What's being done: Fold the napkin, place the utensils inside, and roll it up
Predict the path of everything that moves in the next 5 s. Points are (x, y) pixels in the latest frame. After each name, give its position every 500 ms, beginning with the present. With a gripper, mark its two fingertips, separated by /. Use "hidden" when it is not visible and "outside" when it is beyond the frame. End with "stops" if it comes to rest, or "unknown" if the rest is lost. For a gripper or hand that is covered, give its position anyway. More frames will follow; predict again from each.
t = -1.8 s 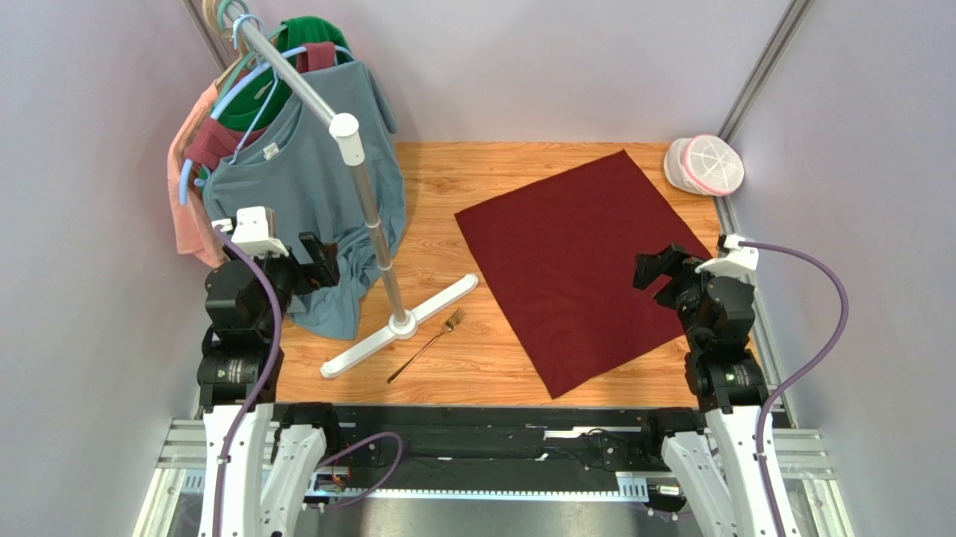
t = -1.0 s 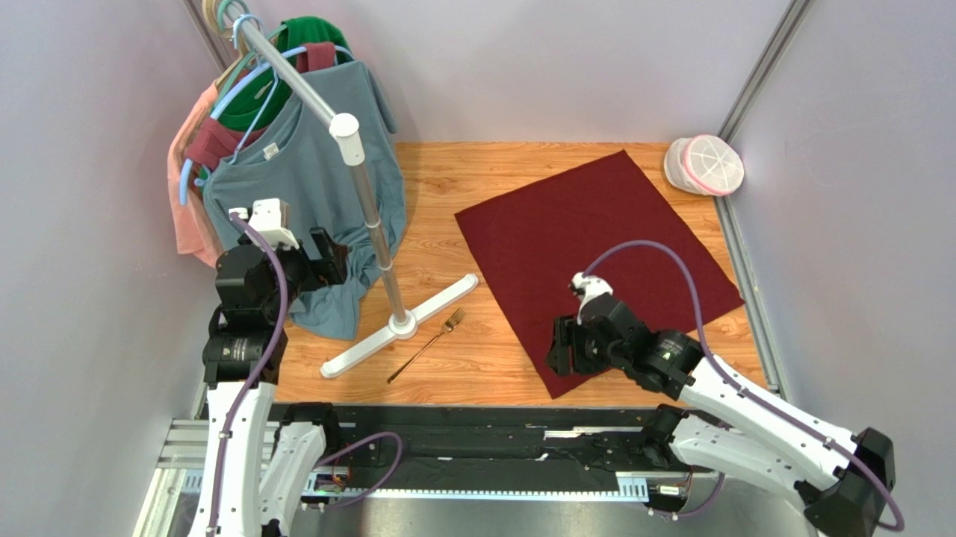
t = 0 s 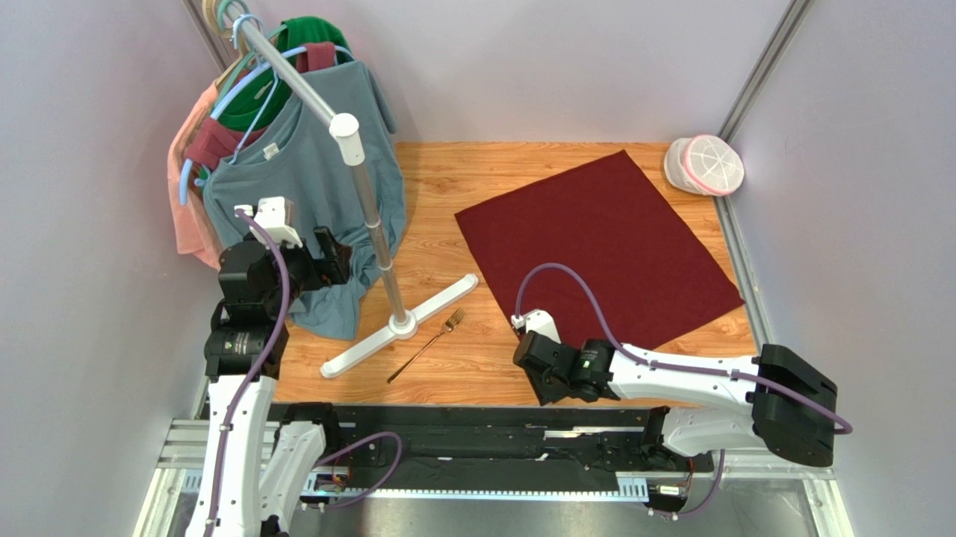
dark red napkin: (595, 268) (595, 268) (595, 268) (595, 269) (595, 271) (597, 265) (601, 254) (604, 243) (605, 235) stops
robot's right gripper: (540, 391)/(552, 384) (544, 395)/(556, 390) (547, 397)/(557, 392) (550, 395)/(551, 395) (555, 404)/(555, 404) (567, 307)/(567, 307) (594, 234)/(594, 234) (610, 192)/(610, 192) (616, 176)/(616, 176) (620, 166)/(620, 166) (627, 163)/(627, 163)

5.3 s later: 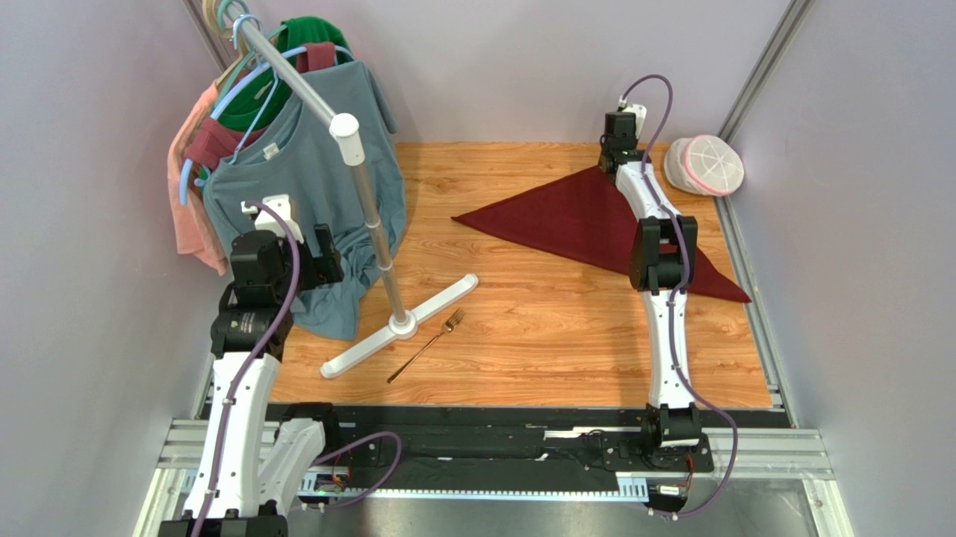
dark red napkin: (606, 227) (606, 222) (606, 222) (606, 222) (606, 222) (606, 222) (606, 222) (606, 222) (596, 228) (568, 246) (557, 274)
robot's right gripper: (621, 162)/(621, 162) (618, 152)/(620, 152) (595, 168)/(629, 173) (589, 197)/(619, 195) (578, 245)/(608, 237) (581, 263)/(605, 253) (588, 261)/(605, 252) (593, 260)/(598, 257) (583, 260)/(583, 260) (539, 281)/(539, 281) (520, 292)/(535, 289)

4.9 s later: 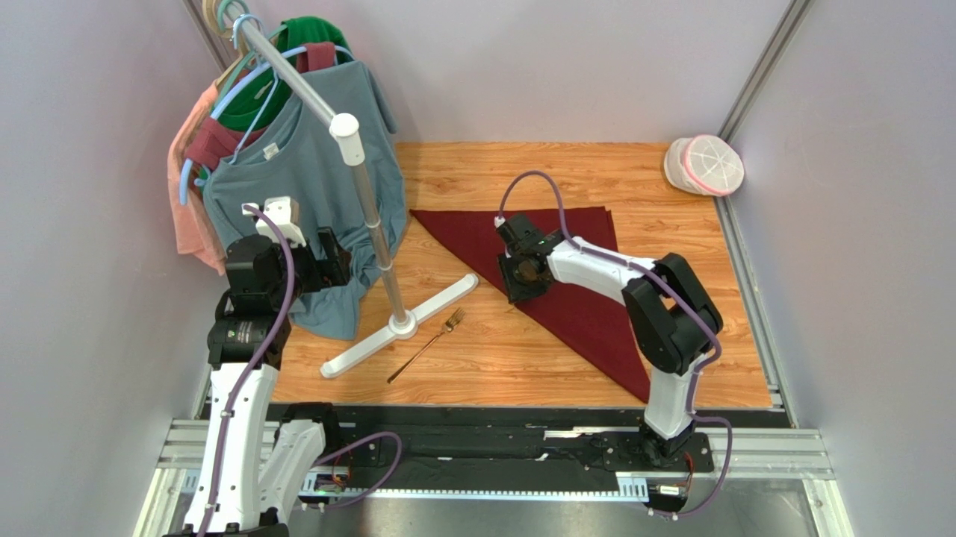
robot's right gripper: (515, 299)/(527, 296) (589, 241)/(600, 243) (600, 227)/(611, 229) (602, 225)/(613, 226) (604, 225)/(615, 226) (607, 224)/(611, 224) (608, 224)/(608, 224) (611, 222)/(611, 222) (617, 221)/(617, 221) (614, 223)/(616, 223) (564, 225)/(584, 227)

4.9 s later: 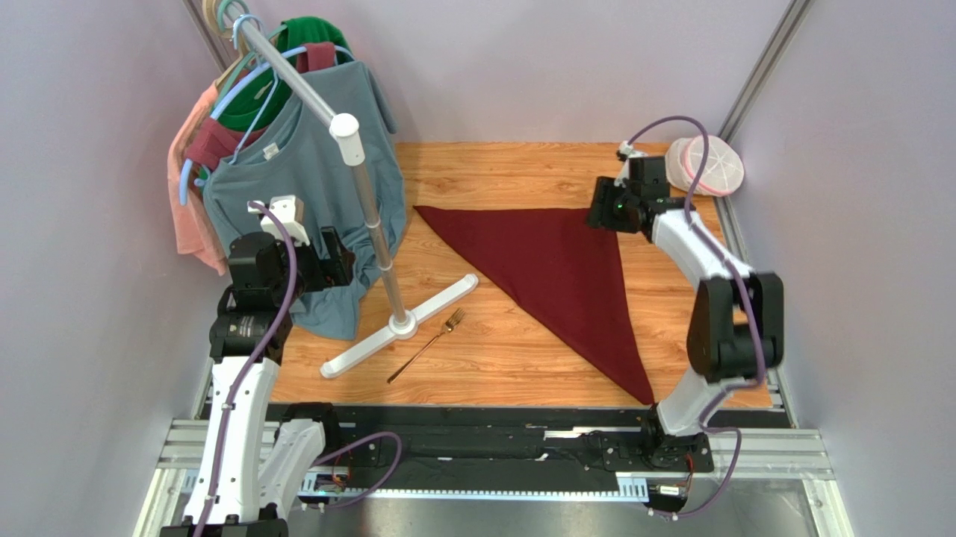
copper fork: (427, 345) (427, 345) (427, 345) (427, 345) (427, 344) (428, 342) (450, 335) (484, 334) (487, 334) (501, 338) (533, 292)
robot's right gripper: (585, 221)/(605, 224) (446, 316)/(463, 319) (426, 330)/(441, 337) (421, 335)/(436, 343) (423, 333)/(436, 340) (431, 335)/(436, 337) (456, 327)/(457, 327) (487, 326)/(490, 326) (488, 326)/(492, 325) (498, 328)/(498, 328) (529, 281)/(529, 281)

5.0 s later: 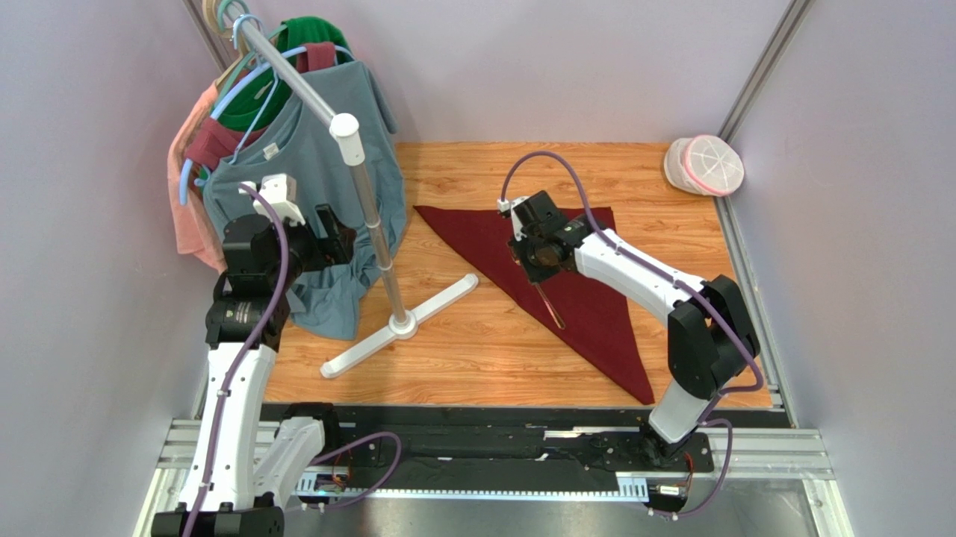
robot's left gripper: (313, 236)/(353, 231) (313, 235)/(353, 229) (315, 235)/(354, 230) (315, 235)/(355, 230) (315, 235)/(355, 230) (315, 235)/(355, 231) (321, 237)/(360, 232) (332, 239)/(368, 235) stops
robot's right gripper: (532, 278)/(532, 278) (522, 274)/(522, 274) (528, 289)/(528, 289) (528, 291)/(528, 291) (526, 290)/(526, 290) (522, 287)/(524, 286) (538, 294)/(555, 290) (604, 346)/(632, 369) (621, 360)/(640, 389) (625, 374)/(637, 404) (632, 379)/(639, 406)

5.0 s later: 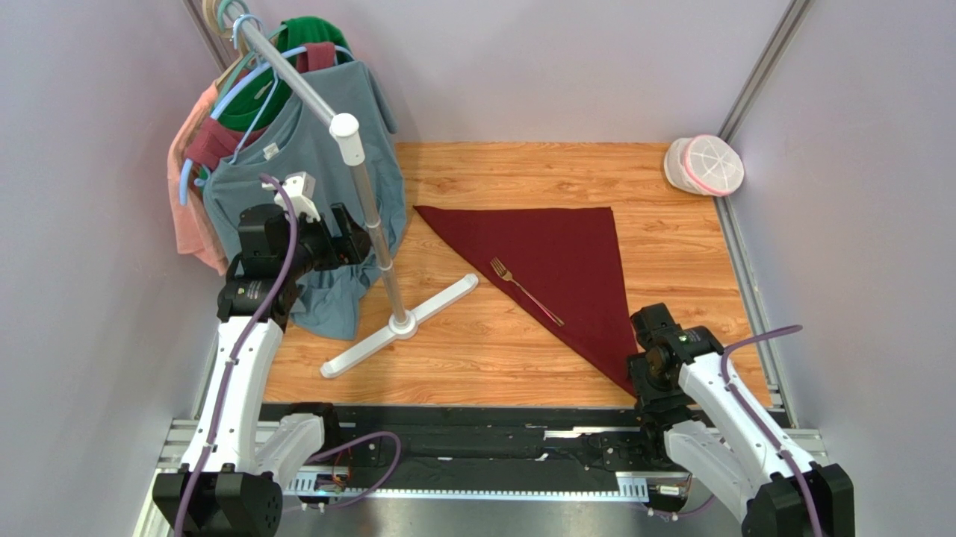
dark red napkin: (559, 274) (559, 274) (557, 273) (553, 267) (547, 262) (538, 256) stops
robot's right gripper: (631, 379)/(639, 405) (632, 386)/(637, 404) (634, 388)/(634, 388) (659, 345)/(659, 345) (662, 308)/(662, 308) (580, 265)/(580, 265) (541, 258)/(541, 258) (522, 266)/(522, 266) (497, 254)/(520, 262) (525, 258)/(557, 264) (485, 278)/(517, 263)

